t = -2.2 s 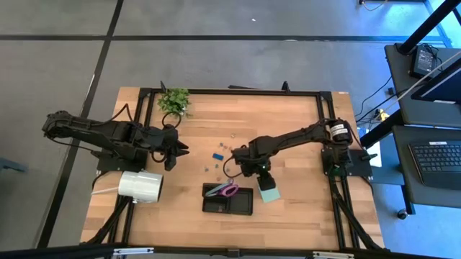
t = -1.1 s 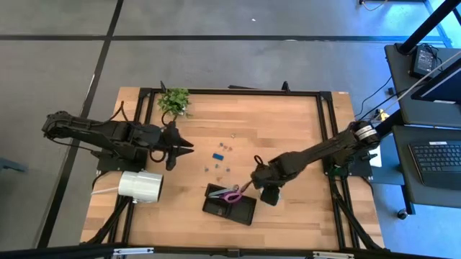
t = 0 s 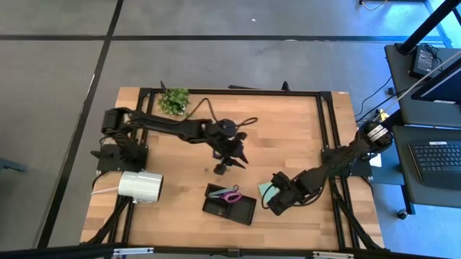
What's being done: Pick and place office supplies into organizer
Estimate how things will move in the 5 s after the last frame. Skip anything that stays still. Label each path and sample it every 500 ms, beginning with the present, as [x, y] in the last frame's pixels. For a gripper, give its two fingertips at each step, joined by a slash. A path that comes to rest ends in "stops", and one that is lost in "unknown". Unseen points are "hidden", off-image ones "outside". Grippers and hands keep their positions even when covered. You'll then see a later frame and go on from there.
robot's left gripper: [248, 164]/[246, 168] [263, 179]/[261, 183] [268, 185]/[266, 188] [265, 185]/[263, 188] [262, 184]/[261, 188] [262, 182]/[260, 186] [262, 183]/[261, 186] [262, 184]/[261, 187] [261, 183]/[259, 186] [259, 186]/[259, 187] [260, 183]/[259, 183]
robot's right gripper: [278, 200]/[284, 194] [283, 202]/[290, 198] [285, 202]/[292, 198] [285, 202]/[292, 198] [277, 200]/[282, 192] [280, 200]/[280, 191] [276, 193]/[276, 185] [270, 189]/[270, 183] [260, 192]/[260, 188] [261, 186]/[262, 182] [260, 186]/[261, 182]

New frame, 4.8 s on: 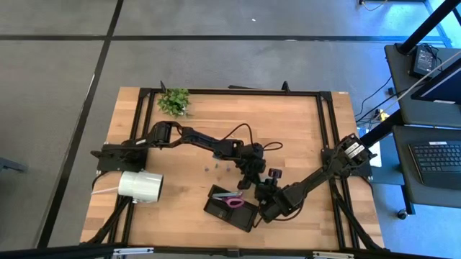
black desk organizer: [231, 209] [231, 209] [231, 209] [231, 209] [231, 209] [231, 209] [231, 209] [231, 209] [231, 208] [230, 205] [232, 199]
robot's left gripper: [259, 184]/[259, 185] [260, 182]/[260, 183] [259, 169]/[258, 172] [251, 138]/[250, 143] [220, 135]/[220, 140] [199, 147]/[198, 151] [196, 154]/[195, 158] [196, 153]/[195, 158] [196, 153]/[195, 158] [196, 151]/[196, 156] [196, 150]/[196, 154]
robot's right gripper: [260, 186]/[262, 182] [260, 186]/[261, 183] [263, 184]/[263, 184] [263, 180]/[263, 180] [253, 184]/[253, 184] [254, 197]/[254, 197] [254, 207]/[254, 207] [246, 211]/[246, 211] [245, 210]/[245, 210] [247, 201]/[247, 201] [245, 189]/[245, 188]

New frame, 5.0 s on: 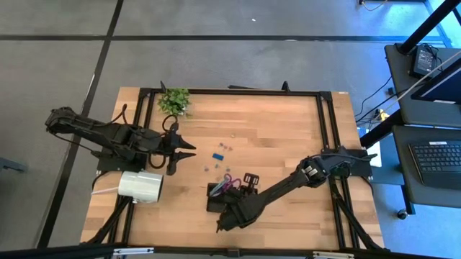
robot's right gripper: [245, 189]/[245, 188] [245, 190]/[245, 189] [247, 196]/[247, 194] [247, 204]/[249, 197] [243, 212]/[245, 205] [245, 219]/[247, 212] [245, 221]/[248, 213] [245, 219]/[247, 211] [248, 206]/[250, 199] [249, 202]/[249, 202] [248, 195]/[248, 195]

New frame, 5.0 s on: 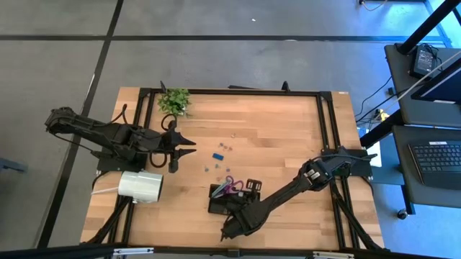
robot's left gripper: [196, 145]/[196, 149] [196, 145]/[196, 149] [196, 145]/[196, 149] [196, 145]/[196, 150] [196, 145]/[196, 150] [196, 145]/[196, 150] [195, 141]/[196, 145] [196, 136]/[198, 140] stops
robot's right gripper: [248, 195]/[248, 195] [246, 200]/[247, 197] [245, 212]/[248, 201] [247, 218]/[249, 204] [249, 208]/[253, 193] [259, 165]/[265, 150] [262, 159]/[267, 146] [254, 180]/[256, 166] [248, 193]/[250, 180] [247, 195]/[248, 185] [248, 194]/[249, 186]

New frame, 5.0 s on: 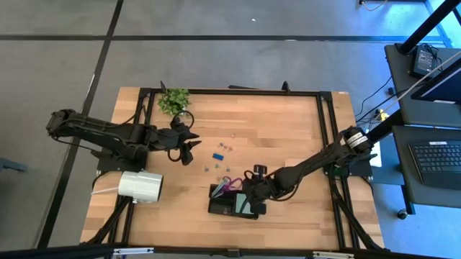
mint green sticky note pad: [246, 204] [246, 203] [250, 197] [257, 186] [264, 180] [267, 183] stops
black desk organizer: [234, 201] [235, 201] [239, 194] [248, 184] [255, 179] [259, 179] stops
robot's left gripper: [200, 137]/[201, 141] [199, 137]/[201, 141] [199, 137]/[201, 141] [199, 137]/[201, 141] [199, 137]/[201, 141] [199, 137]/[201, 141] [199, 137]/[201, 141] [199, 137]/[201, 141] [202, 137]/[204, 141] [216, 145]/[216, 150] [219, 151]/[218, 156]
robot's right gripper: [248, 194]/[249, 186] [250, 191]/[250, 187] [254, 186]/[254, 185] [269, 169]/[269, 169] [274, 168]/[274, 168] [279, 172]/[279, 170] [277, 175]/[277, 167] [282, 173]/[283, 160] [288, 159]/[294, 148] [283, 147]/[289, 137] [281, 147]/[288, 137]

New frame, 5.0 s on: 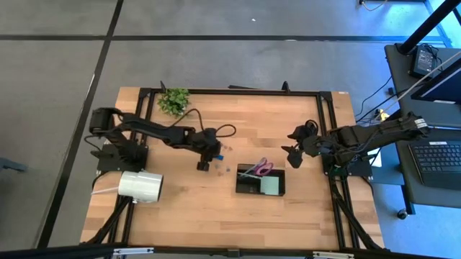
blue eraser: [218, 157] hidden hidden hidden [229, 168] [237, 175] [242, 182] [245, 186] stops
robot's left gripper: [219, 151]/[218, 156] [221, 155]/[220, 160] [218, 155]/[217, 159] [219, 158]/[219, 160] [229, 163]/[228, 166] [237, 174]/[237, 177] [244, 182]/[244, 185] [248, 185]/[248, 188] [245, 183]/[245, 186] stops

